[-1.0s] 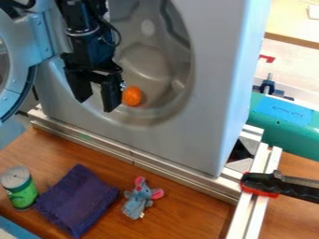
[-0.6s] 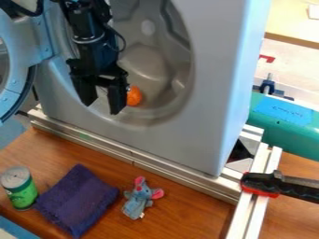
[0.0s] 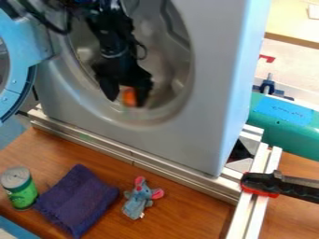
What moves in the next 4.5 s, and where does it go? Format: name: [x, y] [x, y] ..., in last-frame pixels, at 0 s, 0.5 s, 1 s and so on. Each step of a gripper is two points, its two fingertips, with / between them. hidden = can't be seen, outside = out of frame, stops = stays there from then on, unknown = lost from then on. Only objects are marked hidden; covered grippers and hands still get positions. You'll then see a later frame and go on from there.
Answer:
orange toy carrot: [133, 96] [131, 97] [124, 100] [116, 119] [116, 163] [129, 206] [133, 224] [143, 222] [149, 220] [149, 220]
black robot gripper: [113, 99]/[140, 105] [117, 105]/[144, 108] [112, 114]/[132, 117] [103, 134]/[124, 138] [100, 178]/[123, 183] [108, 223]/[129, 230] [110, 237]/[133, 237] [117, 236]/[141, 237] [97, 223]/[131, 237] [88, 173]/[121, 191]

